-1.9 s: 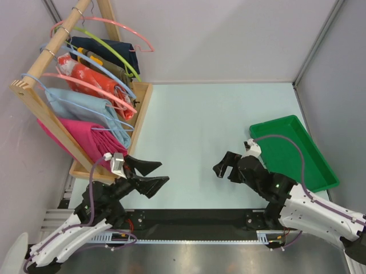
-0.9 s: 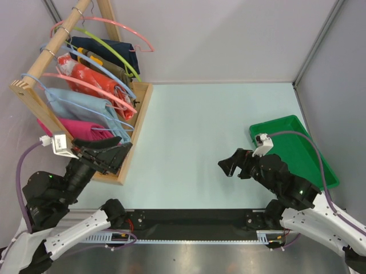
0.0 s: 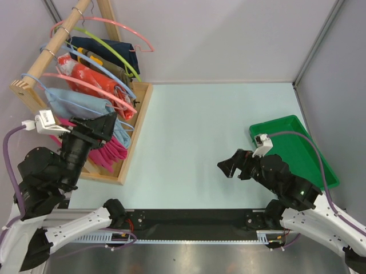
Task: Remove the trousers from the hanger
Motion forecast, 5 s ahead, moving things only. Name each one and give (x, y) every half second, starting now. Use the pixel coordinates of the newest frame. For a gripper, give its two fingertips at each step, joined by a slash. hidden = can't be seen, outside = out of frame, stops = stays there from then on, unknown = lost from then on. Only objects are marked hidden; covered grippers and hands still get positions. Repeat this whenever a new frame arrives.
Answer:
pink trousers: (85, 142) (85, 142) (86, 141) (86, 141) (86, 141) (86, 140) (86, 136) (84, 124) (91, 132) (124, 154) (161, 166)
light blue wire hanger: (80, 111) (80, 111) (80, 111) (80, 111) (80, 111) (80, 110) (81, 104) (91, 100) (101, 117) (128, 151) (161, 164)
robot's left gripper: (106, 117)/(116, 112) (98, 113)/(103, 109) (93, 109)/(97, 105) (95, 110)/(107, 99) (99, 107)/(104, 102) (98, 103)/(100, 102) (101, 96)/(104, 95) (112, 94)/(116, 94) (122, 123)/(124, 124) (143, 166)/(143, 169) (171, 178)/(171, 181)
robot's right gripper: (219, 164)/(235, 163) (218, 164)/(234, 164) (218, 164)/(233, 164) (218, 164)/(233, 164) (218, 164)/(233, 164) (218, 164)/(233, 164) (218, 164)/(233, 164) (218, 164)/(233, 164) (218, 166)/(233, 166) (209, 177)/(223, 170) (189, 159)/(201, 154)

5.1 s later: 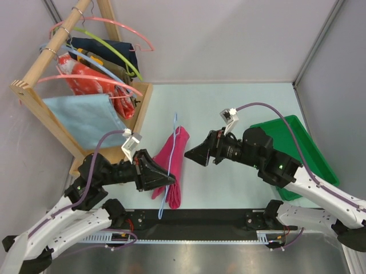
pink trousers: (171, 167) (175, 164) (182, 158) (195, 154) (195, 151) (199, 147) (185, 159) (186, 150) (189, 153) (191, 153) (193, 145)
light blue wire hanger: (170, 164) (176, 162) (179, 162) (182, 161) (184, 158) (184, 146) (177, 135) (175, 130) (174, 133) (176, 135) (178, 135)
robot's left gripper: (175, 177)/(175, 179) (180, 176)/(180, 178) (184, 176)/(183, 178) (183, 157)/(184, 166) (190, 153)/(190, 153) (186, 140)/(186, 140) (181, 120)/(181, 120) (179, 112)/(179, 112) (176, 117)/(176, 117) (179, 121)/(179, 121) (179, 125)/(179, 125)
robot's right gripper: (185, 154)/(196, 149) (179, 145)/(185, 143) (176, 143)/(176, 143) (177, 144)/(177, 144) (181, 144)/(181, 144) (194, 141)/(200, 139) (199, 152)/(212, 146) (187, 142)/(203, 136) (196, 111)/(202, 115) (193, 106)/(193, 115) (185, 108)/(185, 108)

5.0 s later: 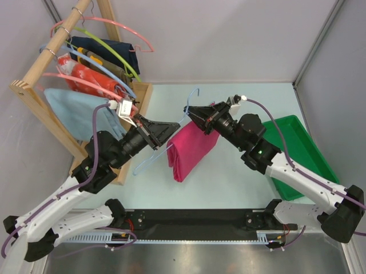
pink trousers: (193, 145) (200, 146) (203, 145) (203, 151) (198, 150) (189, 140) (183, 135) (185, 137) (183, 136) (181, 134) (177, 132)
light blue wire hanger: (177, 134) (185, 147) (193, 152) (198, 153) (198, 147) (191, 134) (187, 126) (187, 127) (186, 126) (183, 125) (179, 123)
robot's left gripper: (179, 124)/(179, 124) (183, 136)/(188, 140) (195, 148)/(199, 151) (204, 152)/(205, 152) (205, 146)/(205, 146) (196, 122)/(196, 122) (191, 108)/(191, 108) (190, 109)/(190, 109) (188, 108)/(188, 108) (187, 108)/(187, 108) (183, 106)/(183, 106)
robot's right gripper: (185, 109)/(185, 109) (186, 119)/(186, 119) (191, 131)/(191, 131) (195, 134)/(195, 134) (197, 130)/(198, 133) (209, 138)/(219, 134) (201, 163)/(208, 154) (194, 163)/(202, 152) (194, 157)/(199, 150) (191, 157)/(196, 150) (188, 152)/(194, 145)

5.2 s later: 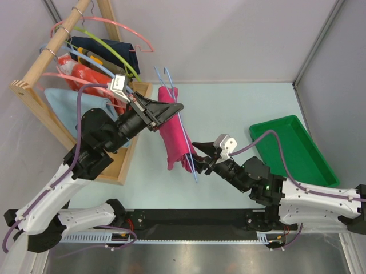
pink trousers: (175, 131) (169, 135) (173, 137) (176, 138) (179, 140) (182, 146) (188, 148) (189, 146) (184, 143) (188, 148) (195, 130)
light blue wire hanger: (177, 123) (176, 124) (176, 127) (176, 129) (177, 133) (177, 136) (180, 138) (178, 138) (173, 139) stops
robot's left gripper: (182, 105)/(182, 105) (182, 106)/(182, 106) (180, 108)/(180, 108) (177, 110)/(177, 110) (177, 112)/(177, 112) (181, 117)/(181, 117) (184, 119)/(184, 119) (185, 117)/(185, 117) (171, 122)/(171, 122) (175, 130)/(175, 130) (169, 138)/(169, 138)
robot's right gripper: (185, 151)/(193, 143) (178, 155)/(189, 142) (177, 154)/(186, 144) (182, 157)/(190, 146) (186, 154)/(189, 150) (185, 168)/(188, 158) (189, 170)/(191, 159) (187, 157)/(187, 157) (192, 146)/(192, 146) (195, 134)/(196, 134) (210, 106)/(210, 106)

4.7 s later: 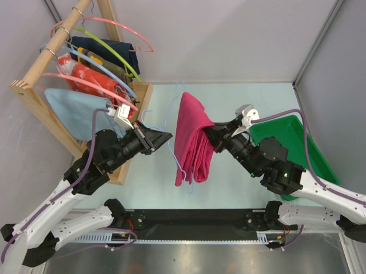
pink trousers: (193, 139) (197, 122) (188, 131) (196, 122) (286, 129) (311, 137) (295, 140) stops
light blue wire hanger: (174, 136) (174, 139) (168, 137) (166, 137) (166, 137) (167, 137) (167, 135) (168, 130) (170, 128) (172, 129) (175, 132)
robot's left gripper: (170, 134)/(170, 134) (168, 139)/(168, 139) (165, 137)/(165, 137) (160, 138)/(160, 138) (159, 137)/(159, 137) (162, 139)/(162, 139) (159, 138)/(159, 138) (160, 133)/(160, 133) (163, 128)/(163, 128) (165, 129)/(165, 129) (168, 131)/(168, 131)
robot's right gripper: (203, 122)/(203, 122) (207, 101)/(208, 101) (196, 107)/(196, 107) (219, 94)/(219, 93) (299, 96)/(300, 96) (320, 122)/(320, 122) (282, 118)/(285, 118) (272, 118)/(292, 119) (199, 135)/(220, 126) (166, 169)/(176, 159) (169, 163)/(171, 161)

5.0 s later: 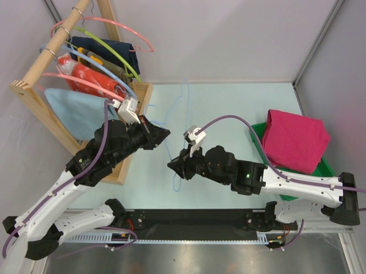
light blue wire hanger: (175, 132) (178, 130) (192, 132) (207, 133) (207, 134) (208, 130) (210, 125) (202, 125) (187, 130) (172, 135) (169, 134)
robot's left gripper: (168, 131)/(168, 131) (170, 131)/(176, 131) (187, 149)/(188, 151) (201, 158)/(201, 163) (201, 162)/(201, 167) (200, 163)/(201, 167) (199, 168)/(202, 173) (205, 175)/(205, 176) (199, 184)/(199, 184) (188, 189)/(188, 189) (187, 170)/(187, 170)
robot's right gripper: (169, 163)/(171, 161) (175, 159)/(175, 159) (194, 162)/(194, 162) (202, 164)/(202, 164) (201, 163)/(201, 163) (202, 159)/(202, 159) (201, 151)/(201, 151) (195, 154)/(195, 154) (190, 166)/(193, 160) (222, 158)/(228, 151) (189, 198)/(194, 183)

